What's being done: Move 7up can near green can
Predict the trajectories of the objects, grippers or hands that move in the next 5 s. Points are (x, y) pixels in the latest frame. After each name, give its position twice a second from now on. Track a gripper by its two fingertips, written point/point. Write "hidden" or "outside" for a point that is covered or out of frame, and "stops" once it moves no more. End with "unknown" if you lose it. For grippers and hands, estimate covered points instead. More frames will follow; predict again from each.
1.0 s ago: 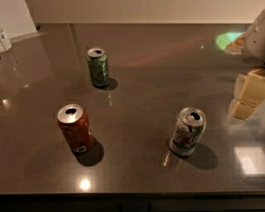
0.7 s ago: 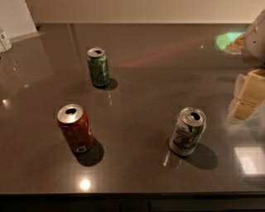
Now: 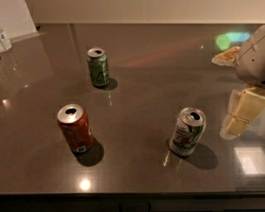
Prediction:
white 7up can: (187, 132) (187, 132) (187, 132) (187, 132) (187, 132) (183, 127) (172, 107) (157, 87) (141, 75) (129, 73) (121, 72)
robot gripper: (224, 136)/(213, 60) (218, 146)/(205, 70) (212, 155)/(196, 80) (203, 157)/(189, 92) (189, 142)/(183, 108) (184, 133)/(179, 107) (170, 112)/(168, 89) (152, 90)/(154, 71) (135, 77)/(138, 60) (123, 74)/(128, 58) (115, 73)/(120, 56)

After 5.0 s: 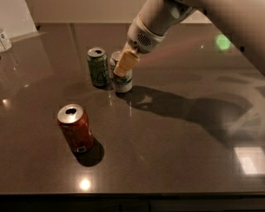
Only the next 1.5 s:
white 7up can: (121, 72) (117, 74) (117, 76) (117, 76)
robot gripper: (115, 73)/(120, 56) (111, 75)/(116, 58) (109, 80)/(117, 58) (109, 84)/(118, 56)

